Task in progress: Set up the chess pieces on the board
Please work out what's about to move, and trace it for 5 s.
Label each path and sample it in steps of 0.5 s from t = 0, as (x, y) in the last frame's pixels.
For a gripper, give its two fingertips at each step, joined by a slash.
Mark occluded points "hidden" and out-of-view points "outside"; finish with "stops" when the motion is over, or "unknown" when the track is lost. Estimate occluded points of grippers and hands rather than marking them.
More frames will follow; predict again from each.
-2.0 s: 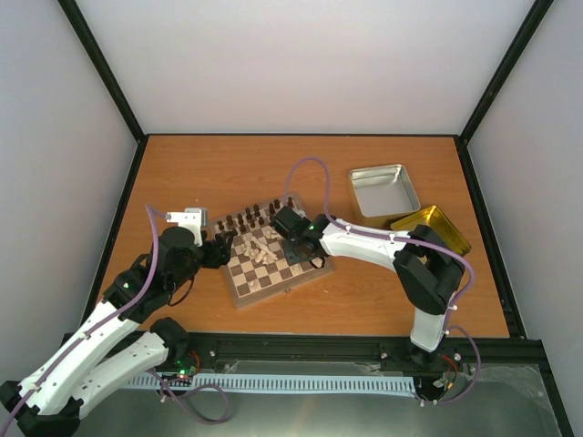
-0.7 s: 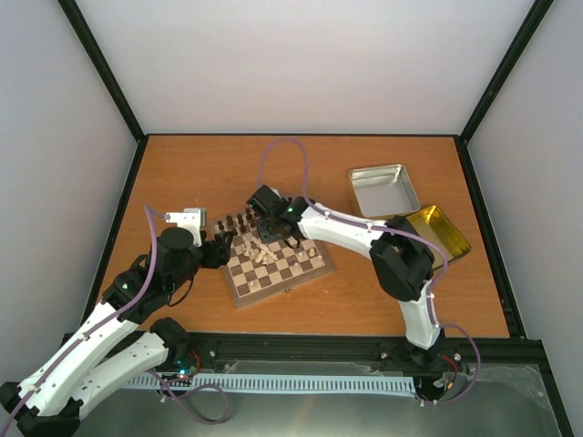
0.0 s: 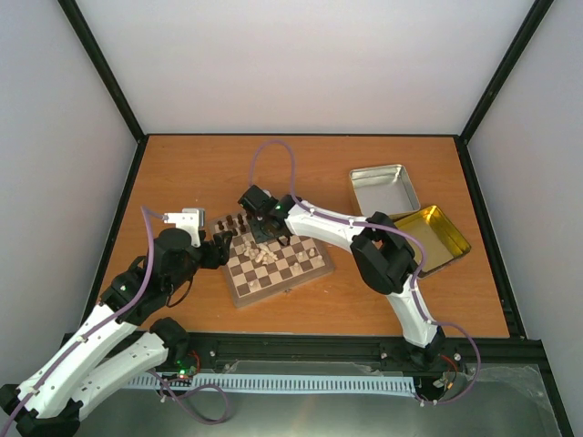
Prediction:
robot's right gripper: (262, 232)/(270, 229) (263, 232)/(268, 231) (272, 223)/(277, 221) (289, 248)/(293, 247) (288, 253)/(293, 251) (287, 258)/(293, 256) (284, 251)/(297, 247) (273, 229)/(287, 226) (276, 233)/(289, 229) (277, 238)/(290, 234) (277, 237)/(291, 233)

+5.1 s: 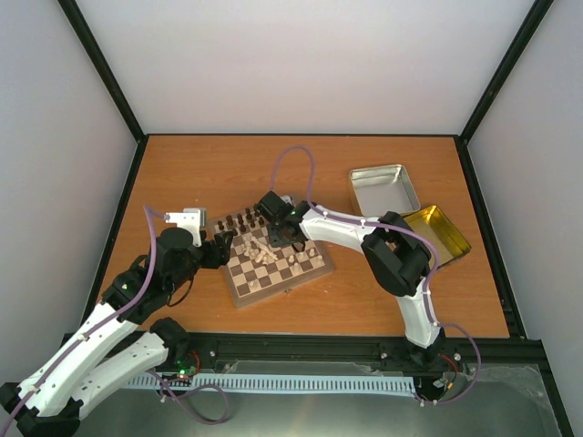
white chess piece: hidden hidden hidden (296, 221) (280, 231) (274, 239) (273, 238) (273, 238) (277, 238) (281, 238) (282, 239)
robot's left gripper: (206, 233)/(232, 233) (206, 233)/(232, 233) (206, 233)/(232, 233) (219, 236)/(244, 235) (253, 222)/(274, 221) (269, 226)/(278, 225) (267, 229)/(273, 228) (266, 231)/(269, 230) (262, 229)/(264, 228) (236, 253)/(238, 252) (235, 276)/(238, 276)
robot's right gripper: (277, 237)/(291, 233) (279, 233)/(287, 231) (284, 235)/(289, 234) (297, 232)/(301, 230) (280, 239)/(283, 236) (278, 249)/(279, 245) (277, 245)/(278, 241) (277, 243)/(278, 240) (278, 242)/(279, 238) (282, 243)/(284, 240) (283, 243)/(286, 240)

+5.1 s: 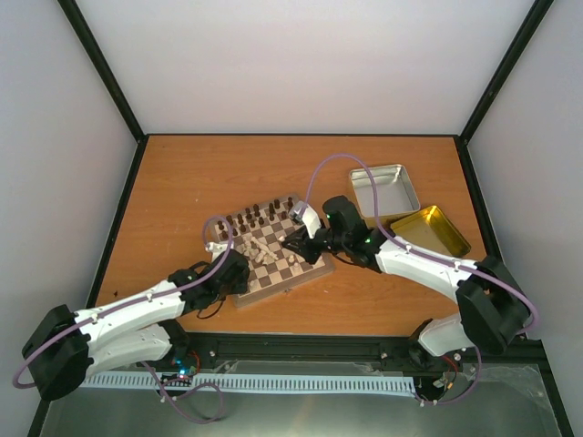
white chess piece: (282, 239) (282, 239) (282, 239) (282, 239) (282, 239) (282, 240) (280, 242) (272, 246) hidden hidden hidden
robot's left gripper: (237, 274)/(239, 274) (237, 273)/(241, 272) (232, 272)/(243, 272) (236, 271)/(248, 271) (241, 270)/(244, 270) (238, 273)/(243, 273) (239, 259)/(251, 258) (253, 233)/(271, 228) (264, 239)/(271, 236) (266, 236)/(269, 235) (268, 226)/(270, 224)
robot's right gripper: (283, 244)/(285, 241) (283, 244)/(286, 241) (283, 244)/(285, 241) (283, 244)/(285, 241) (283, 244)/(285, 241) (283, 244)/(285, 241) (281, 247)/(283, 244) (269, 252)/(270, 249) (266, 245)/(267, 242) (265, 246)/(271, 236) (271, 233)/(275, 231)

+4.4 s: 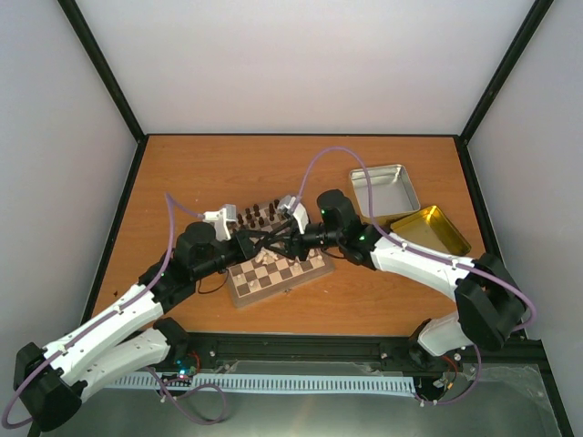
white chess piece: hidden hidden (271, 225) (269, 224) (268, 229) (268, 247) hidden hidden hidden hidden hidden
robot's left gripper: (265, 237)/(268, 235) (268, 228)/(271, 226) (267, 221)/(269, 219) (265, 221)/(266, 219) (257, 226)/(266, 219) (194, 228)/(223, 220) (181, 231)/(215, 228) (170, 234)/(205, 229) (142, 248)/(171, 231) (133, 254)/(160, 235) (131, 255)/(158, 236)
robot's right gripper: (264, 246)/(269, 236) (272, 235)/(278, 232) (269, 230)/(269, 230) (268, 225)/(268, 226) (267, 231)/(268, 232) (272, 251)/(275, 250) (290, 267)/(294, 265) (273, 271)/(277, 268) (241, 280)/(244, 277) (239, 287)/(242, 284) (240, 289)/(243, 286)

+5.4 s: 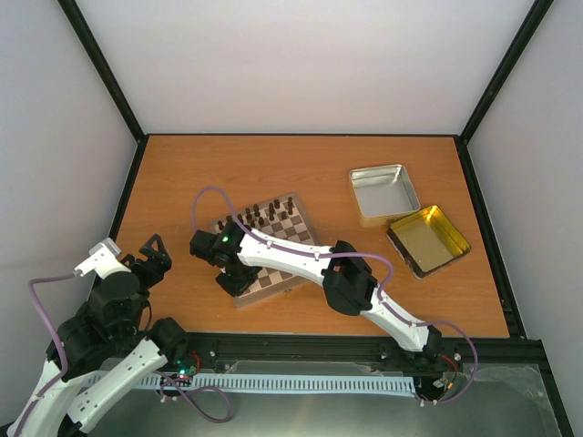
robot's left gripper: (131, 255)/(158, 236) (131, 255)/(158, 236) (132, 252)/(159, 234) (140, 247)/(171, 231) (143, 245)/(175, 229) (143, 245)/(175, 229) (157, 241)/(190, 227) (210, 248)/(239, 239) (237, 238)/(253, 229) (247, 236)/(258, 229) (252, 231)/(258, 228)
robot's right gripper: (241, 291)/(245, 287) (235, 289)/(244, 282) (259, 252)/(271, 247) (267, 254)/(277, 249) (268, 255)/(276, 250) (271, 258)/(275, 255) (271, 255)/(275, 252) (271, 254)/(275, 251) (266, 251)/(270, 248) stops

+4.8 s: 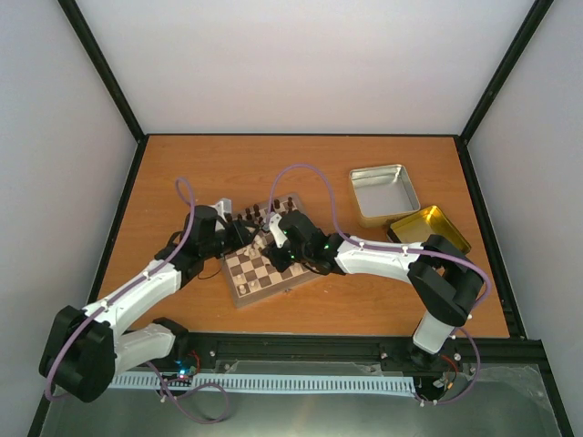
tall white chess piece: (259, 243) (259, 245) (260, 248) (260, 247) (256, 244) (248, 237) (251, 238) (261, 240) stops
robot's left gripper: (251, 232)/(259, 227) (252, 232)/(255, 230) (238, 224)/(241, 222) (233, 226)/(237, 224) (238, 227)/(241, 226) (245, 227)/(247, 225) (241, 230)/(252, 224) (247, 232)/(261, 229) (258, 241)/(262, 240) (258, 240)/(260, 240) (238, 237)/(242, 237)
robot's right gripper: (263, 252)/(266, 249) (263, 253)/(267, 250) (264, 254)/(268, 251) (264, 253)/(274, 247) (257, 248)/(271, 240) (243, 239)/(254, 230) (245, 238)/(249, 234) (259, 245)/(262, 240) (261, 249)/(264, 243) (258, 259)/(268, 239) (274, 250)/(294, 235)

